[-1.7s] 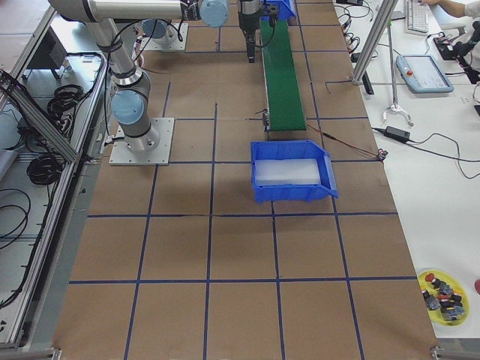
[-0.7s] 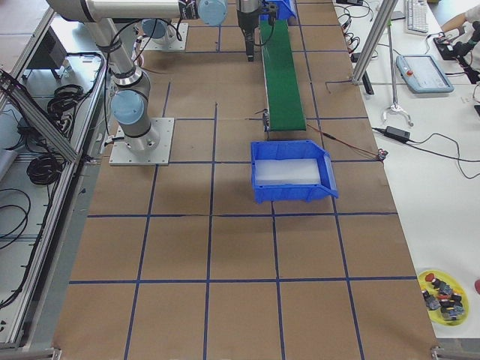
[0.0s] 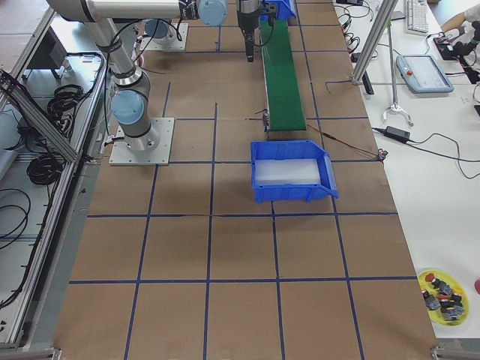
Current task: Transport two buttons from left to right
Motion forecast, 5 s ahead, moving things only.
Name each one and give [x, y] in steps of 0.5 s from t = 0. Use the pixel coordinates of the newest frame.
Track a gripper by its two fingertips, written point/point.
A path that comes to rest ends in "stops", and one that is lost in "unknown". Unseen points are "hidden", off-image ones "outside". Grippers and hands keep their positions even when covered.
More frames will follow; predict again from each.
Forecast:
robot's left gripper: outside outside outside outside outside outside/[253, 5] [251, 3]/[252, 11] [251, 6]/[251, 13] [252, 8]/[252, 11] [255, 0]/[255, 4] outside

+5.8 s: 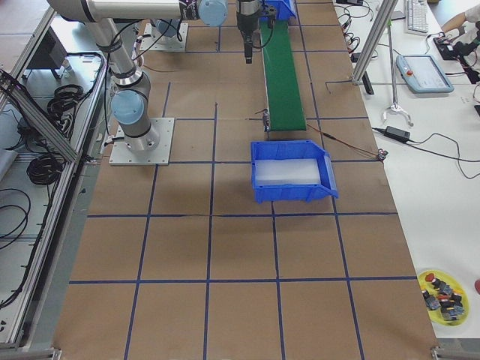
yellow-capped push button: hidden hidden hidden [276, 30] [276, 33] [277, 36] [277, 39] [277, 42] [277, 45] [277, 47] [278, 50]
robot's left gripper: outside [269, 3]/[269, 7] [271, 22]/[271, 26] [271, 30]/[272, 34] [273, 25]/[274, 32] [273, 5]/[275, 14] outside outside outside outside outside/[277, 1]

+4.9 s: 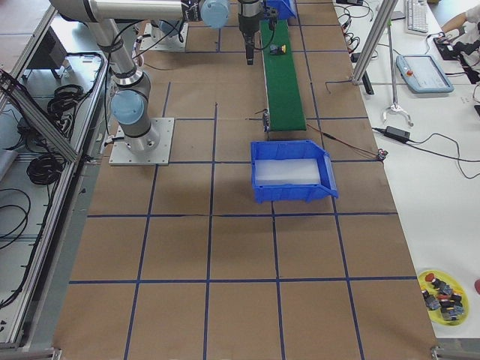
yellow-capped push button: [277, 49] [278, 52] [278, 55] [279, 57] [279, 60] [280, 63] [280, 66] [280, 69] [281, 72] [281, 75] [282, 78]
robot's left gripper: outside [273, 2]/[274, 10] [272, 4]/[273, 11] [272, 7]/[272, 11] [272, 2]/[273, 5] outside outside outside [278, 2]/[279, 5] [276, 15]/[277, 19] [274, 23]/[276, 27]
robot's right gripper: [251, 50]/[250, 65] [251, 50]/[250, 64] [251, 50]/[251, 64] [255, 54]/[255, 69] [265, 59]/[265, 73] [273, 62]/[273, 76] [280, 67]/[280, 82] [286, 73]/[286, 89] [287, 76]/[288, 92] [288, 79]/[287, 94] [288, 81]/[287, 96]

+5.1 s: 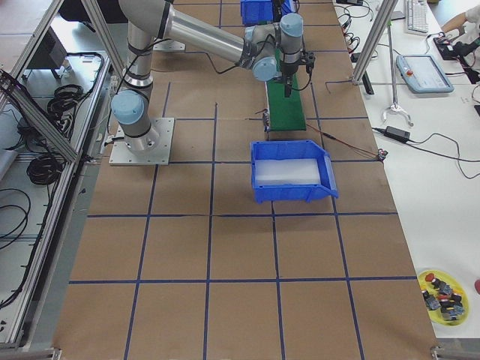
yellow-capped push button: [282, 79] [282, 81] [282, 84] [283, 87] [284, 89] [284, 92] [289, 93] [295, 93] [299, 105] [299, 132] [289, 149]
robot's left gripper: [274, 24]/[276, 27] [275, 16]/[278, 24] [272, 1]/[275, 10] outside outside stops
robot's right gripper: [288, 81]/[287, 97] [287, 83]/[286, 98] [288, 84]/[287, 99] [290, 81]/[290, 97] [288, 80]/[286, 96] [283, 85]/[282, 101] [283, 91]/[283, 103] [289, 98]/[290, 104] [298, 100]/[300, 107] [296, 134]/[299, 142] [284, 160]/[286, 168]

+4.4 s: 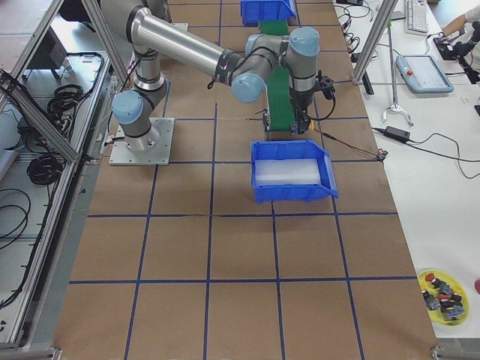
yellow-capped push button: [301, 127] [292, 145] [282, 162] [277, 172] stops
red-capped push button: hidden hidden hidden [278, 55] [278, 58] [278, 61] [279, 64] [280, 67] [280, 70] [281, 73] [281, 76]
robot's right gripper: [298, 126]/[301, 134] [287, 154]/[290, 163] [277, 167]/[279, 175] [274, 170]/[276, 178] [273, 166]/[277, 180] [278, 159]/[283, 177] [287, 131]/[289, 151] [291, 90]/[294, 109] [289, 67]/[292, 83] [288, 67]/[289, 81] [280, 72]/[280, 86]

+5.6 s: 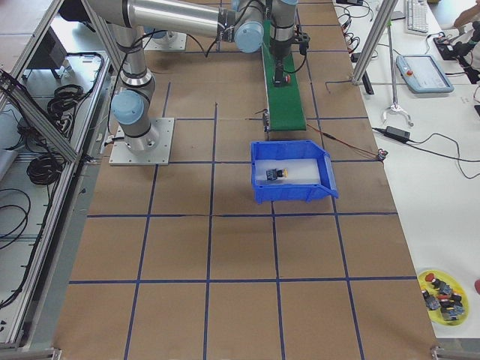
red-capped push button: [281, 79] [282, 83] [282, 86] [283, 89] [283, 92] [284, 96] [284, 99] [285, 102] [288, 100] [295, 104] [301, 110]
robot's right gripper: [277, 72]/[277, 86] [277, 72]/[277, 86] [276, 76]/[276, 90] [279, 86]/[279, 101] [282, 86]/[282, 102] [282, 87]/[282, 103] [281, 91]/[281, 106] [281, 99]/[282, 112] [284, 103]/[284, 109] [293, 96]/[294, 103] [302, 124]/[305, 132]

